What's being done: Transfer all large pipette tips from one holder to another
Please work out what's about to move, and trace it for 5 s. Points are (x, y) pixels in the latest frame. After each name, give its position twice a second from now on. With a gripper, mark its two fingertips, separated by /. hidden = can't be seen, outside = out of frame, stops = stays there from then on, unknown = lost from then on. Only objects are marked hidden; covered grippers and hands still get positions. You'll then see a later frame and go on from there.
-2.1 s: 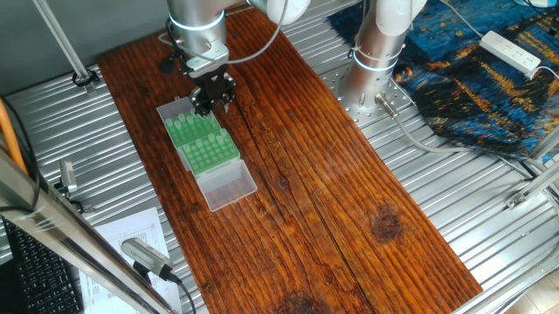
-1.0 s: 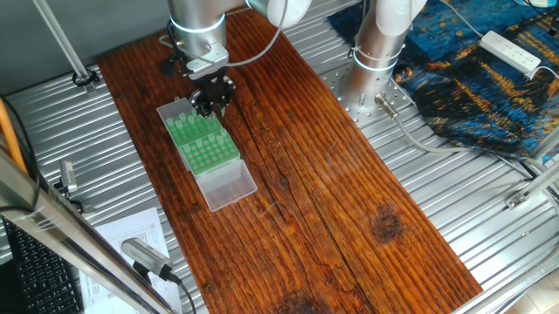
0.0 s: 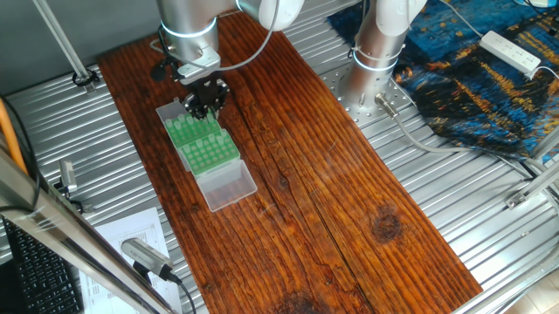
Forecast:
large clear pipette tip: (218, 129) (217, 130) (217, 130) (217, 130) (217, 130) (217, 130) (216, 127) (216, 124) (216, 122) (215, 120) (215, 117)
gripper: (212, 119)/(206, 122) (212, 118)/(206, 121) (212, 119)/(207, 121) (212, 119)/(207, 121) (212, 119)/(207, 121) (212, 119)/(207, 121) (213, 115)/(210, 116) (212, 113)/(209, 115) (209, 109)/(206, 111) stops

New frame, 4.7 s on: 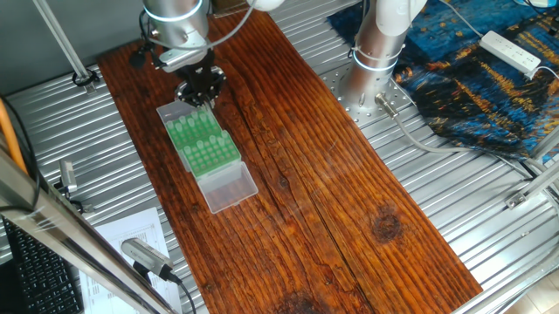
large clear pipette tip: (215, 119) (215, 115) (214, 112) (212, 108) (211, 105) (210, 101) (209, 98) (204, 100) (200, 102) (196, 106) (195, 113)
gripper: (208, 106)/(205, 108) (209, 101)/(206, 103) (207, 98)/(204, 100) (205, 95)/(202, 96) (205, 90)/(202, 91) (204, 86)/(200, 88) (202, 81)/(199, 83) (199, 81)/(195, 82) (192, 88)/(188, 89) (188, 94)/(184, 96) (188, 100)/(184, 101)

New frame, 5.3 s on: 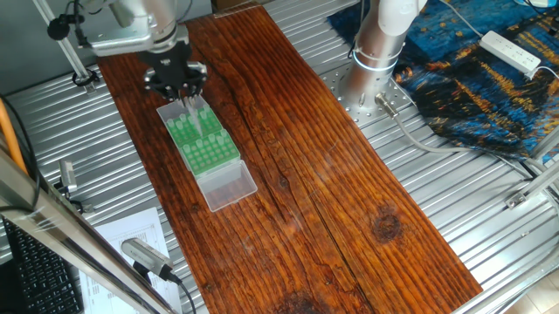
large clear pipette tip: (194, 118) (197, 125) (202, 128) (207, 128) (207, 128) (208, 128) (208, 128) (205, 128) stops
gripper: (189, 103)/(184, 104) (192, 111)/(188, 111) (196, 112)/(192, 112) (201, 114)/(197, 113) (202, 113)/(198, 112) (200, 113)/(196, 113) stops

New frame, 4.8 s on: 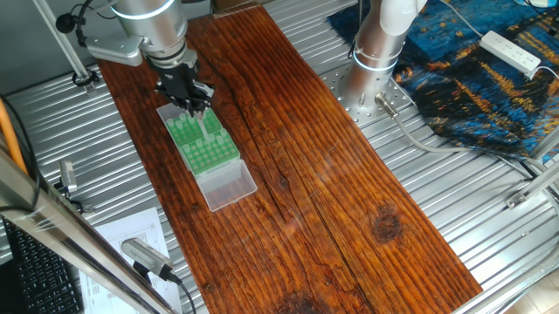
large clear pipette tip: (203, 129) (203, 130) (203, 130) (204, 130) (204, 130) (204, 130) (205, 137) (209, 146) (211, 152) stops
gripper: (197, 115)/(194, 115) (198, 116)/(194, 116) (197, 117)/(193, 116) (199, 117)/(195, 116) (200, 116)/(196, 115) (199, 116)/(195, 115) (199, 118)/(196, 117) (201, 120)/(194, 119) (203, 116)/(187, 114) (201, 99)/(193, 98) (197, 100)/(190, 100)

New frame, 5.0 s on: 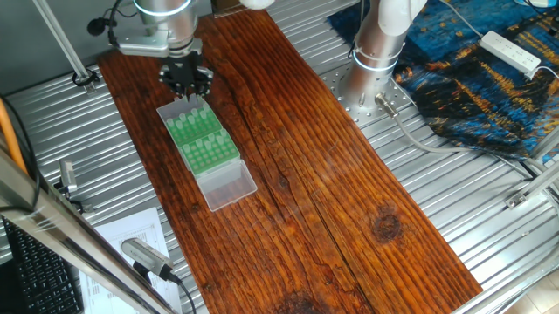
gripper: (196, 100)/(189, 100) (201, 105)/(198, 105) (206, 108)/(199, 111) (206, 110)/(200, 113) (206, 112)/(200, 116) stops

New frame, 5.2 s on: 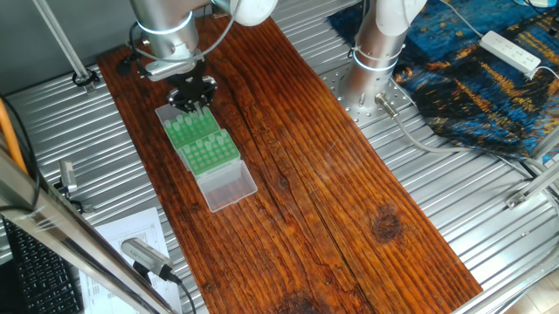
large clear pipette tip: (206, 124) (206, 116) (205, 110) (201, 104) (197, 98) (194, 100) (191, 104) (188, 108) stops
gripper: (201, 113)/(198, 115) (201, 105)/(198, 106) (199, 98)/(196, 99) (193, 90)/(190, 92) (192, 82)/(188, 83) (190, 76)/(186, 77) (184, 87)/(180, 88) (183, 94)/(179, 94) stops

